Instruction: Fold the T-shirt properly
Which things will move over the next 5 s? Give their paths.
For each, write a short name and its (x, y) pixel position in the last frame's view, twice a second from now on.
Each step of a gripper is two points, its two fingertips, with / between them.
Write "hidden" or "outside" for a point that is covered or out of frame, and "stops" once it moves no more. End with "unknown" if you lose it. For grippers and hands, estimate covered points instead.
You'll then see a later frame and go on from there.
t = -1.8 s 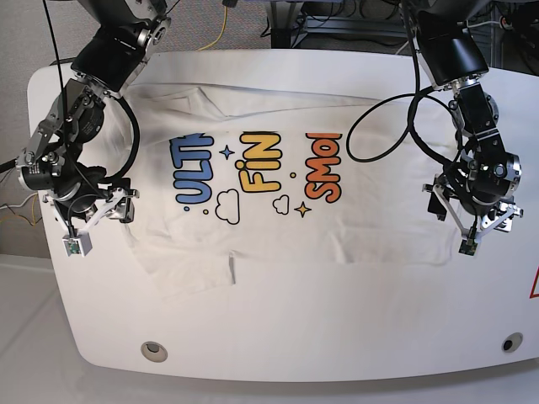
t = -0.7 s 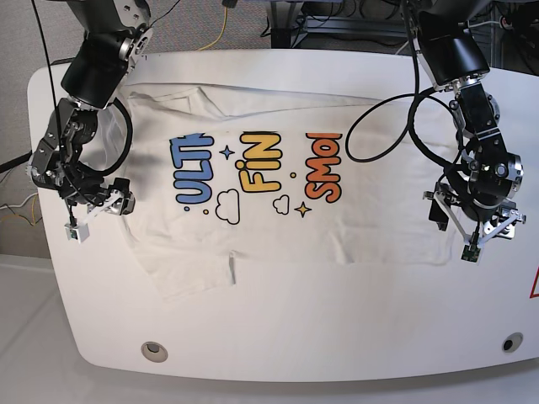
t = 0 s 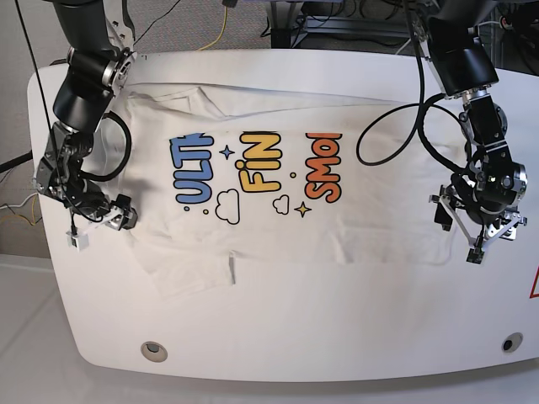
robot's left gripper: (481, 239)/(447, 231) (475, 237)/(441, 228) (476, 236)/(442, 227) (474, 235)/(440, 227) (477, 220)/(447, 216) (466, 234)/(438, 233) (460, 239)/(432, 241) (459, 240)/(431, 242) (453, 241)/(425, 243) (433, 243)/(432, 243) (434, 244)/(433, 244)
robot's right gripper: (132, 221)/(111, 212) (152, 232)/(130, 223) (148, 218)/(138, 214) (146, 216)/(145, 216) stops

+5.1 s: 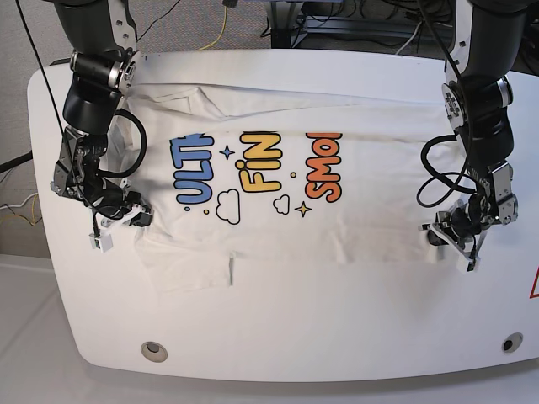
white printed T-shirt: (275, 181) (275, 179) (276, 171) (275, 152) (275, 139) (275, 136) (276, 128) (279, 119) (283, 114) stops
robot's left gripper: (434, 244)/(434, 244) (423, 239)/(422, 239) (439, 228)/(438, 228) (442, 199)/(441, 199) (456, 186)/(456, 185) (456, 187)/(455, 187) (454, 168)/(453, 167) (452, 161)/(452, 160) (456, 149)/(456, 148) (459, 153)/(457, 152) (466, 174)/(443, 161)
robot's right gripper: (148, 219)/(147, 219) (146, 220)/(145, 220) (140, 220)/(139, 220) (125, 195)/(124, 195) (117, 184)/(116, 184) (115, 187)/(114, 187) (121, 176)/(120, 176) (127, 157)/(126, 157) (137, 135)/(136, 135) (145, 127)/(128, 130) (140, 131)/(118, 134)

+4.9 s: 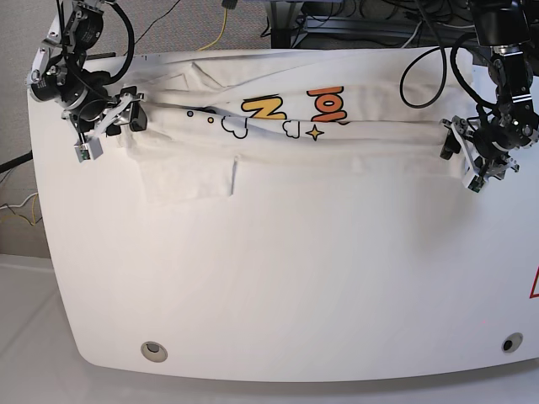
robot's left gripper: (467, 172)/(444, 159) (468, 196)/(444, 181) (475, 216)/(448, 200) (462, 211)/(434, 194) (446, 207)/(419, 188) stops
robot's right gripper: (144, 127)/(123, 130) (118, 169)/(95, 170) (136, 196)/(113, 197) (173, 215)/(150, 219) (174, 224)/(152, 226) (179, 206)/(158, 205) (169, 204)/(166, 204) (181, 197)/(181, 197) (198, 173)/(198, 173) (179, 203)/(165, 206) (179, 192)/(159, 195)

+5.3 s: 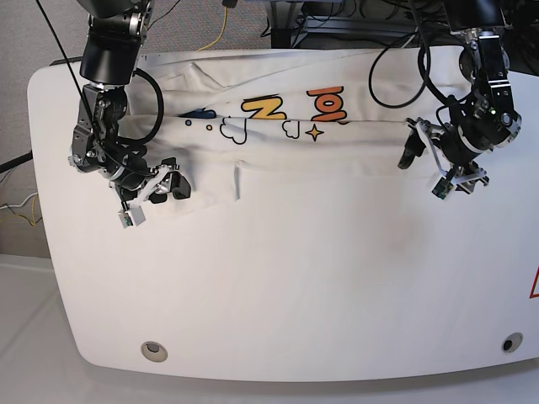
robot's right gripper: (185, 193)/(165, 195) (184, 195)/(164, 197) (170, 209)/(148, 212) (154, 210)/(132, 212) (151, 196)/(128, 199) (161, 196)/(139, 198) (175, 193)/(153, 196) (179, 190)/(170, 191) (175, 189)/(174, 190) (166, 187)/(165, 187) (159, 192)/(158, 193)

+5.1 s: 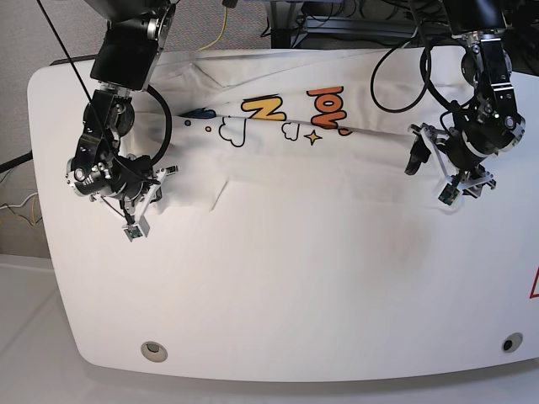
white printed T-shirt: (292, 125) (293, 125) (297, 122) (302, 120) (305, 118) stops
robot's left gripper: (436, 194)/(409, 176) (434, 193)/(406, 175) (433, 192)/(406, 174) (432, 189)/(405, 171) (431, 181)/(404, 164) (431, 180)/(405, 163) (464, 213)/(435, 198) (485, 196)/(452, 188) (482, 194)/(452, 190) (467, 199)/(436, 195) (449, 204)/(419, 200)
robot's right gripper: (157, 194)/(156, 195) (153, 196)/(152, 197) (159, 171)/(158, 171) (161, 139)/(159, 140) (161, 125)/(160, 126) (162, 121)/(161, 121) (161, 124)/(160, 124) (161, 125)/(160, 126) stops

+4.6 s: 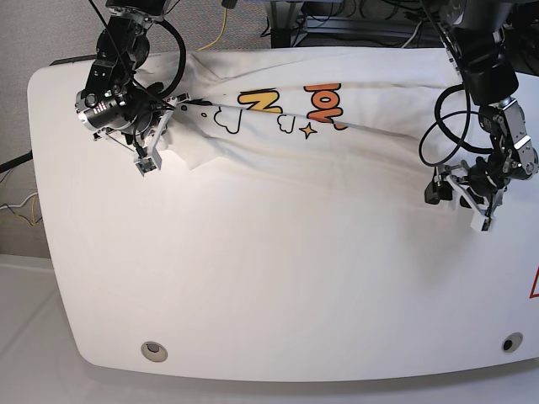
robot's left gripper: (460, 201)/(429, 197) (449, 204)/(419, 200) (434, 198)/(429, 197) (434, 198)/(429, 197) (436, 199)/(431, 198) (440, 202)/(434, 201) (449, 213)/(444, 211) (453, 212)/(448, 210) (465, 203)/(441, 194) (461, 207)/(425, 195) (443, 206)/(407, 195)
robot's right gripper: (160, 129)/(159, 129) (160, 129)/(159, 129) (160, 129)/(159, 129) (160, 130)/(159, 130) (160, 149)/(159, 149) (159, 156)/(158, 157) stops

